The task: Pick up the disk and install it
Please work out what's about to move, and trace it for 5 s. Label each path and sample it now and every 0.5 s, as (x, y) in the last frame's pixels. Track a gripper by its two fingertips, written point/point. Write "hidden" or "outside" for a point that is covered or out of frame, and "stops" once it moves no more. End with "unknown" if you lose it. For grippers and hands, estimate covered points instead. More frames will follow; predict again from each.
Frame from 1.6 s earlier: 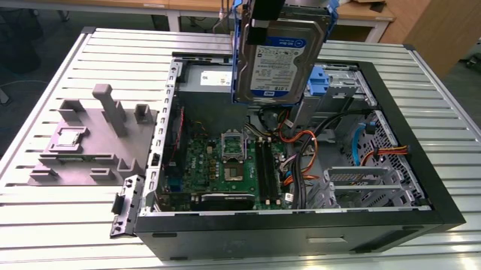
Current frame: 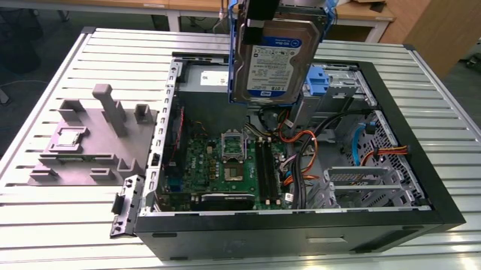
gripper: (250, 31)/(251, 43) (241, 30)/(242, 43) (241, 30)/(241, 43) (240, 30)/(241, 43) (244, 30)/(245, 43) (246, 30)/(247, 43) stops

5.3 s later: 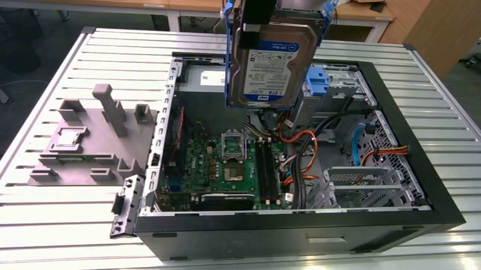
hard disk in blue caddy: (273, 60) (273, 60) (273, 61) (274, 62) (274, 65) (275, 68) (279, 69) (284, 70) (285, 70) (286, 73) (288, 78)
gripper: (247, 34)/(248, 47) (247, 35)/(248, 48) (247, 35)/(248, 48) (247, 36)/(248, 49) (248, 39)/(249, 52) (248, 42)/(249, 56) (250, 43)/(252, 57) (258, 43)/(260, 57) (259, 44)/(261, 58) (260, 47)/(261, 61) (260, 52)/(262, 67)

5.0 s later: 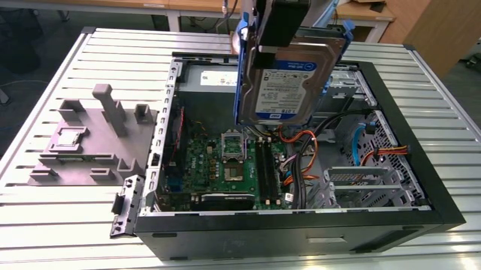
hard disk in blue caddy: (288, 78) (290, 80) (292, 81) (295, 83) (297, 85) (297, 85) (299, 86) (301, 88) (305, 90) (309, 92) (313, 94)
gripper: (260, 52)/(262, 67) (261, 55)/(263, 70) (265, 55)/(268, 70) (269, 55)/(272, 71) (270, 58)/(272, 73) (270, 58)/(272, 73) (270, 60)/(273, 75) (275, 61)/(278, 76) (278, 61)/(282, 77) (279, 64)/(282, 80) (280, 68)/(283, 84)

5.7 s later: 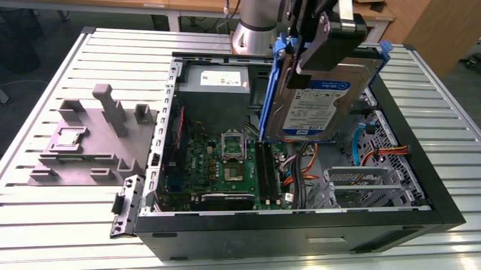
hard disk in blue caddy: (319, 97) (320, 98) (321, 100) (323, 101) (324, 101) (326, 101) (326, 102) stops
gripper: (292, 69)/(296, 85) (295, 70)/(299, 87) (295, 74)/(299, 90) (295, 74)/(300, 91) (297, 74)/(301, 91) (298, 75)/(303, 91) (299, 75)/(304, 91) (300, 75)/(304, 92) stops

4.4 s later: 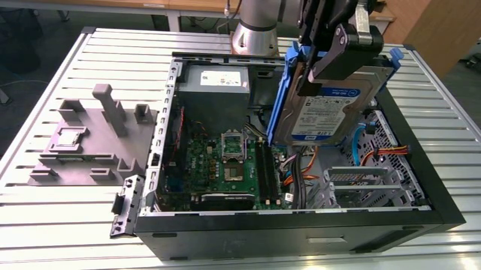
gripper: (302, 76)/(306, 92) (303, 76)/(307, 93) (304, 76)/(308, 93) (304, 77)/(309, 93) (305, 77)/(310, 93) (306, 77)/(311, 94) (307, 77)/(312, 94) (308, 78)/(313, 94) stops

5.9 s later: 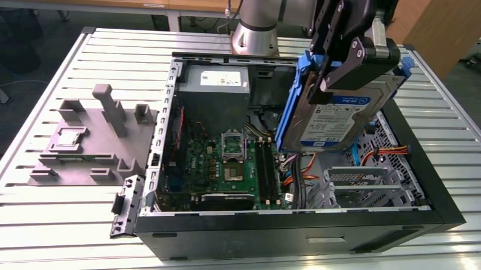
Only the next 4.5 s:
hard disk in blue caddy: (338, 109) (341, 111) (342, 113) (343, 116) (346, 117) (349, 117) (352, 118) (353, 121) (356, 123) (360, 124)
gripper: (312, 83)/(317, 100) (316, 85)/(321, 102) (317, 87)/(322, 105) (317, 90)/(323, 107) (320, 91)/(325, 108) (324, 91)/(330, 108) (326, 92)/(331, 109) (327, 95)/(333, 112) (329, 97)/(335, 115) (334, 98)/(340, 116)

